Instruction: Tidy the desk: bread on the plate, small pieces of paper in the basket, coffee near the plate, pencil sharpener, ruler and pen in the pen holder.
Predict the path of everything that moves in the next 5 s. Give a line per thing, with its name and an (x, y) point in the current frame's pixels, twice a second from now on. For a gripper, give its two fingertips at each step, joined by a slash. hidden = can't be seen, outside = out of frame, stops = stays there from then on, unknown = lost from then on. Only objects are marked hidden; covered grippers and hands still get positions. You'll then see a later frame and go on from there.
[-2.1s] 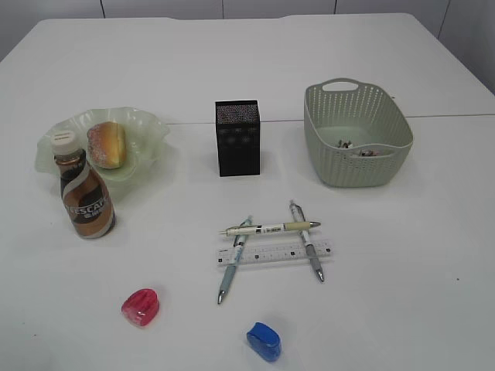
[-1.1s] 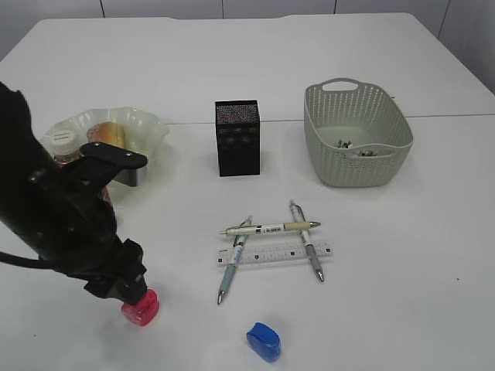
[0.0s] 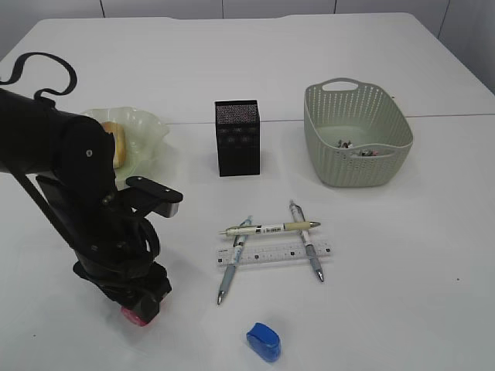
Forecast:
pink pencil sharpener: (140, 307) (140, 307) (137, 309) (129, 308) (133, 246) (162, 134) (190, 84) (211, 87) (231, 90) hidden hidden
robot's left gripper: (121, 298)/(149, 316) (123, 307)/(151, 324) (131, 307)/(149, 318) (125, 309)/(143, 319) (119, 264)/(138, 273) (154, 130)/(174, 137) (209, 61)/(228, 64) (241, 75)/(259, 79) (236, 97)/(253, 101) (229, 107)/(245, 110) (226, 109)/(249, 114)

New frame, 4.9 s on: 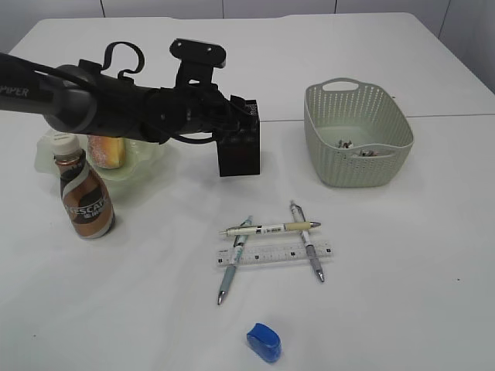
robot's left gripper: (226, 109)/(249, 114) (224, 84)/(249, 88) (190, 53)/(218, 59) (78, 110)/(114, 116) (26, 108)/(65, 113) outside/(9, 127) outside outside outside stops
robot's right gripper: outside outside outside (392, 26)/(436, 18) (356, 216)/(395, 197) (293, 302)/(329, 277) (262, 330)/(294, 301) (257, 340)/(288, 312) (253, 344)/(283, 316) (256, 348)/(286, 319) (258, 353)/(288, 324)

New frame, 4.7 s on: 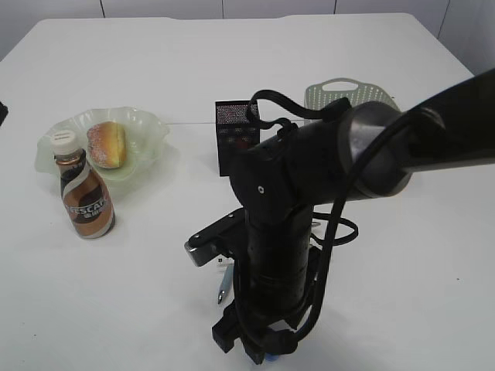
blue pencil sharpener: (264, 342) hidden hidden (259, 320) (233, 231) (224, 120) (226, 92) (228, 87) (230, 83) hidden hidden
robot's right gripper: (257, 351)/(287, 323) (261, 350)/(285, 326) (269, 346)/(279, 336) (254, 324)/(265, 315) (238, 242)/(249, 233) (225, 123)/(237, 116) (231, 66)/(241, 62) (231, 83)/(240, 80) (233, 91)/(242, 87) (232, 95)/(243, 91) (228, 97)/(247, 89)

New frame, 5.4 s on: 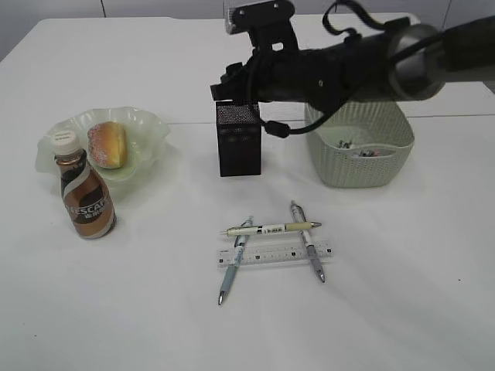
robot's left gripper: outside outside (28, 156)/(49, 179) (139, 199)/(153, 224) (190, 184)/(204, 207) (192, 189)/(207, 212) (208, 208)/(220, 231) (271, 243)/(283, 275) (282, 232)/(293, 263) (266, 234)/(277, 264) (270, 229)/(281, 256)
robot's right gripper: (232, 83)/(253, 77) (257, 76)/(281, 73) (306, 124)/(334, 119) (346, 102)/(377, 95) (372, 93)/(404, 83) (393, 103)/(424, 93) outside (474, 121)/outside (470, 113)/outside stops

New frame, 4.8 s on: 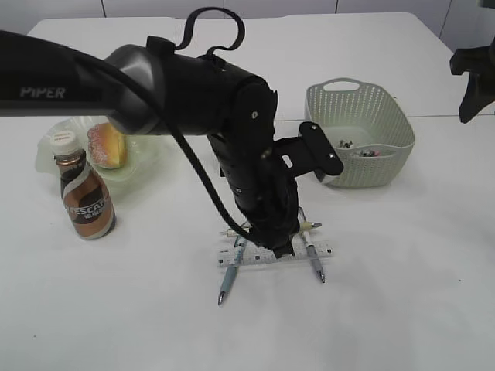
clear plastic ruler: (275, 254) (275, 254) (275, 254) (275, 254) (275, 254) (275, 254) (275, 255) (277, 256) (273, 246) (263, 214) (248, 151)
robot's left gripper: (270, 218)/(281, 246) (269, 239)/(278, 266) (272, 237)/(282, 265) (269, 231)/(278, 257) (272, 234)/(283, 261) (272, 243)/(282, 270) (273, 244)/(283, 270) (274, 253)/(280, 268) (273, 235)/(280, 250) (262, 213)/(276, 224) (242, 147)/(259, 151)

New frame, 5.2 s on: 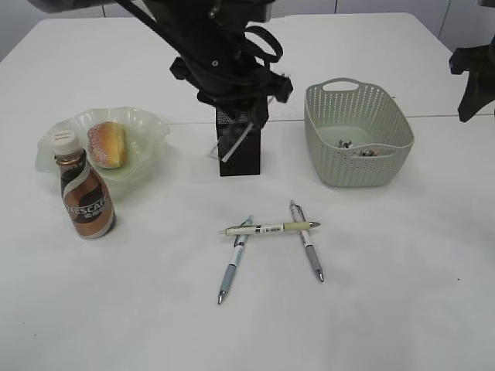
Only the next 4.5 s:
clear plastic ruler: (242, 126) (246, 92) (250, 59) (244, 57) (245, 64) (243, 73) (243, 111) (243, 122) stops
robot's left gripper: (244, 116)/(261, 120) (259, 85)/(276, 89) (246, 55)/(261, 58) (242, 49)/(257, 51) (242, 62)/(256, 65) (240, 79)/(254, 81) (237, 81)/(256, 84) (230, 64)/(253, 67) (180, 49)/(207, 52) (53, 57)/(85, 63)
robot's right gripper: (467, 115)/outside (470, 115)/outside (474, 116)/outside (475, 116)/outside (476, 115)/outside (475, 112)/outside (474, 111)/outside (479, 110)/outside (450, 90)/(477, 90) (352, 94)/(374, 86)

